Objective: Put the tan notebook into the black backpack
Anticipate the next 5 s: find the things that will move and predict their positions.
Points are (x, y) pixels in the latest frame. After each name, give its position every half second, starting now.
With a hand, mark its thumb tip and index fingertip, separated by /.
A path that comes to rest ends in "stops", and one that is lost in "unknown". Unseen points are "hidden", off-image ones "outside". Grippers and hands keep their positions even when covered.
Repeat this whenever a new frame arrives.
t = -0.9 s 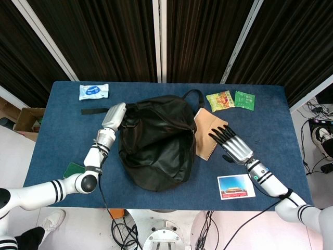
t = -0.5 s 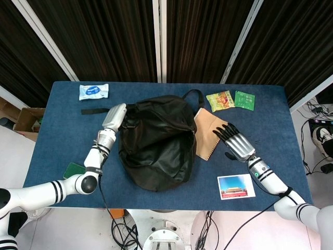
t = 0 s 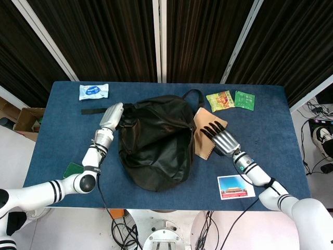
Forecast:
tan spiral notebook: (206, 133) (201, 127) (197, 125) (197, 125) (211, 134) (209, 147) (181, 162) (159, 162) (157, 151) (161, 143) (162, 137)
black backpack: (157, 142) (155, 140) (152, 139) (151, 138) (151, 138) (152, 138) (152, 138) (152, 138) (152, 136) (152, 133) (153, 131)
left robot hand: (129, 126)/(133, 109) (127, 125)/(132, 108) (125, 123)/(129, 107) (124, 123)/(128, 106) (124, 124)/(129, 107) (127, 121)/(131, 106) (131, 117)/(135, 104) (132, 118)/(137, 105) (132, 121)/(137, 108) (132, 123)/(137, 110) (132, 127)/(139, 114)
right robot hand: (212, 147)/(200, 130) (203, 140)/(195, 127) (197, 137)/(189, 126) (197, 137)/(192, 127) (216, 147)/(213, 138) (220, 161)/(216, 154) (194, 176)/(189, 171) (171, 172)/(165, 168) (164, 160)/(157, 153) (160, 153)/(153, 145) (161, 146)/(154, 138)

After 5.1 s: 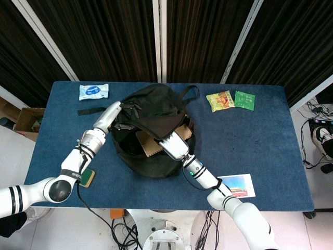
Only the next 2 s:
left robot hand: (132, 128)/(139, 115) (132, 128)/(138, 116) (130, 131)/(135, 119) (134, 148)/(141, 134) (139, 160)/(144, 136)
right robot hand: (161, 145)/(155, 137) (165, 145)/(161, 135) (182, 159)/(174, 134) (226, 167)/(225, 139) (265, 161)/(275, 129)

